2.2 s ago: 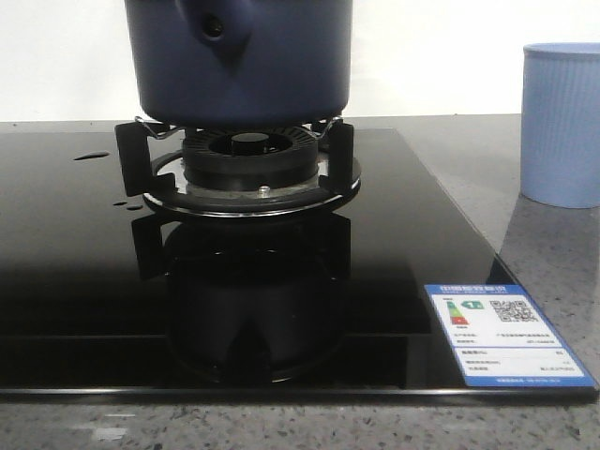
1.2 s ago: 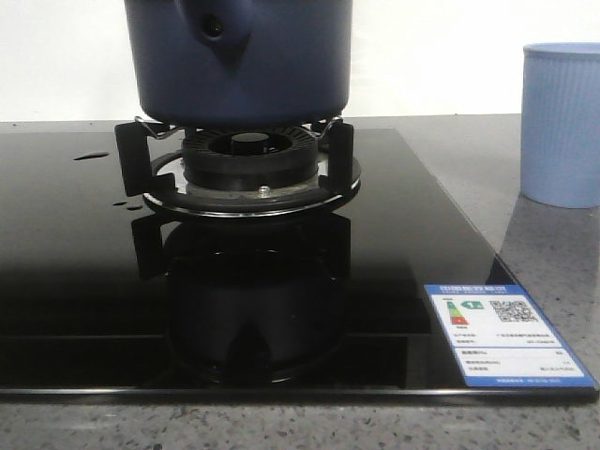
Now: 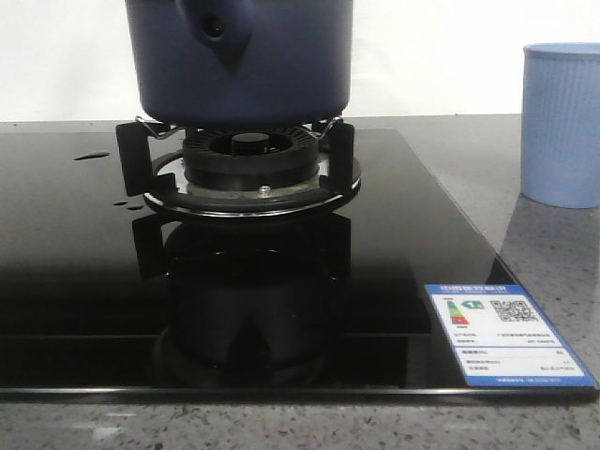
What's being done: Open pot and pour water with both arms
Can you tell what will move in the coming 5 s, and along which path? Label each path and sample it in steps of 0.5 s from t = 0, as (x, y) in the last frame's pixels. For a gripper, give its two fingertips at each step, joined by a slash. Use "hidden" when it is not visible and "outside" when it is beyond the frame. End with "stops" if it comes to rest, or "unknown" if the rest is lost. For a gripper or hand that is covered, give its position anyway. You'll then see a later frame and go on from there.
right gripper: outside outside outside outside outside outside outside (592, 106)/(597, 94) (565, 113)/(576, 98) (535, 126)/(552, 107) (525, 132)/(542, 113)

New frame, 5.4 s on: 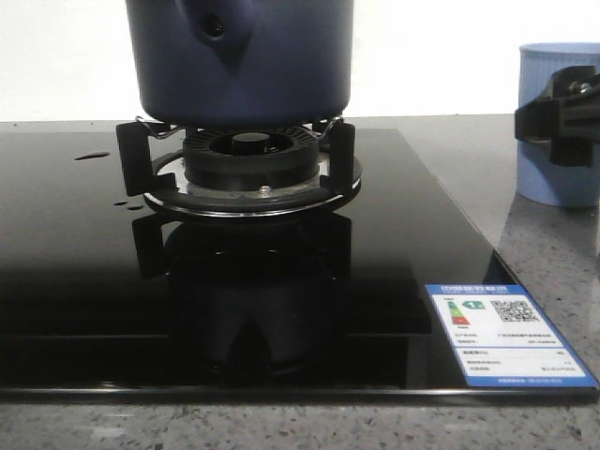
light blue ribbed cup: (561, 125) (562, 124) (548, 84) (527, 33) hidden hidden hidden hidden hidden hidden hidden
right gripper: (519, 125)/(538, 111) (525, 140)/(542, 122) (509, 94)/(526, 80) (487, 33)/(504, 25) outside outside outside outside outside outside outside

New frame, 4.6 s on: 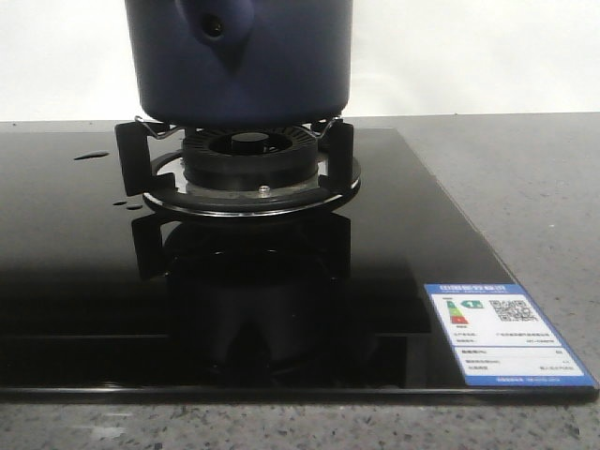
light blue ribbed cup: hidden hidden hidden hidden hidden hidden hidden hidden hidden (580, 66) (562, 128)

